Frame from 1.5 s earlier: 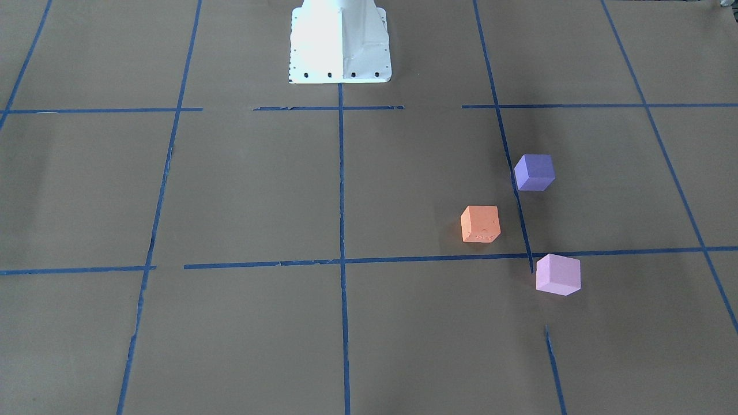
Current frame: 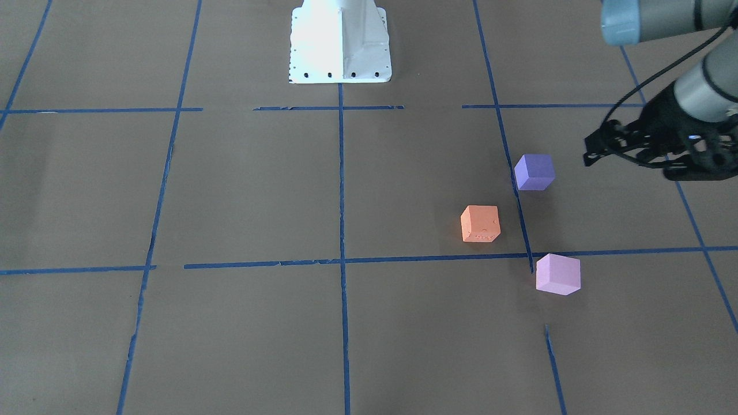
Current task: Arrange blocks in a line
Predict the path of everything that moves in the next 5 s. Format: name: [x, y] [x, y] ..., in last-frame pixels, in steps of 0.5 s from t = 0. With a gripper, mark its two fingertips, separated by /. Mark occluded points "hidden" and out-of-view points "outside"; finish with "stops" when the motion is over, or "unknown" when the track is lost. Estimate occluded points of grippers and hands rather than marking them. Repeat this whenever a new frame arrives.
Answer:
orange block: [480, 224] [480, 224] [480, 224] [480, 224] [480, 224] [484, 225] [488, 227] [504, 223] [552, 204] [594, 192] [585, 197]
robot's left gripper: [640, 161]/[591, 161] [541, 186]/[498, 186] [511, 205]/[471, 204] [504, 217]/[464, 216] [505, 223]/[465, 222] [498, 221]/[459, 219] [489, 222]/[463, 221] [508, 216]/[483, 216] [552, 189]/[523, 187] [608, 185]/[580, 181] [603, 193]/[577, 189]

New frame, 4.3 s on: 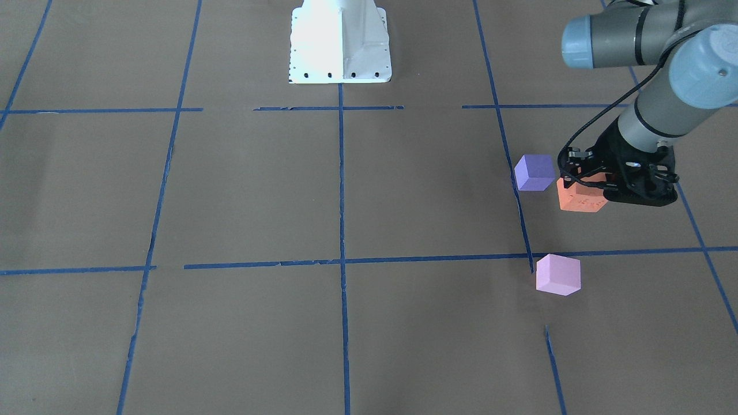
orange block: [582, 193] [592, 195] [573, 202] [559, 209] [554, 213] stops
robot's left gripper: [594, 187]/[566, 183] [609, 188]/[583, 185] [583, 198]/[559, 196] [565, 206]/[543, 203] [561, 211]/[539, 208] [559, 213]/[538, 211] [564, 213]/[533, 210] [569, 213]/[532, 209] [611, 220]/[571, 216] [704, 202]/[659, 195] outside

